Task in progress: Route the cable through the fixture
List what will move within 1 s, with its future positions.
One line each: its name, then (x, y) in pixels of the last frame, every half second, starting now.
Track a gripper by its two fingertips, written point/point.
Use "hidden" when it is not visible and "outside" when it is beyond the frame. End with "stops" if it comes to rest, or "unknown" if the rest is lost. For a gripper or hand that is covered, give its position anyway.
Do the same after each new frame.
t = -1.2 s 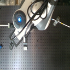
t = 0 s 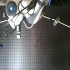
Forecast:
white cable with colored bands: (33, 23) (32, 20) (32, 20)
robot's right gripper: (23, 20)/(23, 20) (19, 17)/(20, 17) (20, 17)/(20, 17)

